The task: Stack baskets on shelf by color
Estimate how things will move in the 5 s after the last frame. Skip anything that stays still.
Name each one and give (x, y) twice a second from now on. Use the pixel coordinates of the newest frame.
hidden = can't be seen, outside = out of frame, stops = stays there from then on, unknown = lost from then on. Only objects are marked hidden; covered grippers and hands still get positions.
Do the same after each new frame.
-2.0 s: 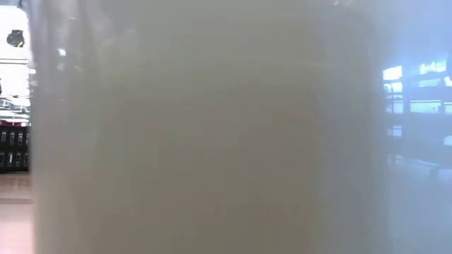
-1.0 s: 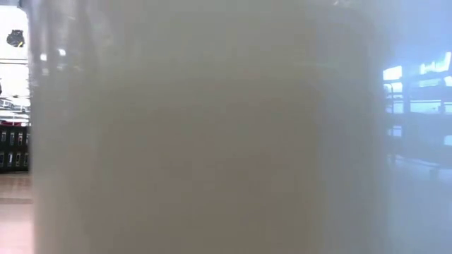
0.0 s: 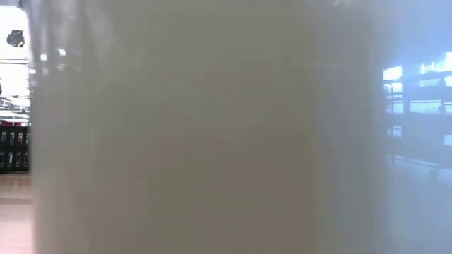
black plastic basket: (21, 148) (21, 148) (21, 148) (21, 148) (21, 148) (21, 148) (21, 148) (19, 138) (19, 142) (20, 149) (20, 149)

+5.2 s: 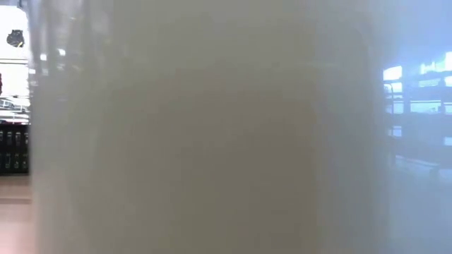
black plastic basket: (20, 150) (25, 140) hidden hidden hidden hidden hidden hidden hidden hidden hidden

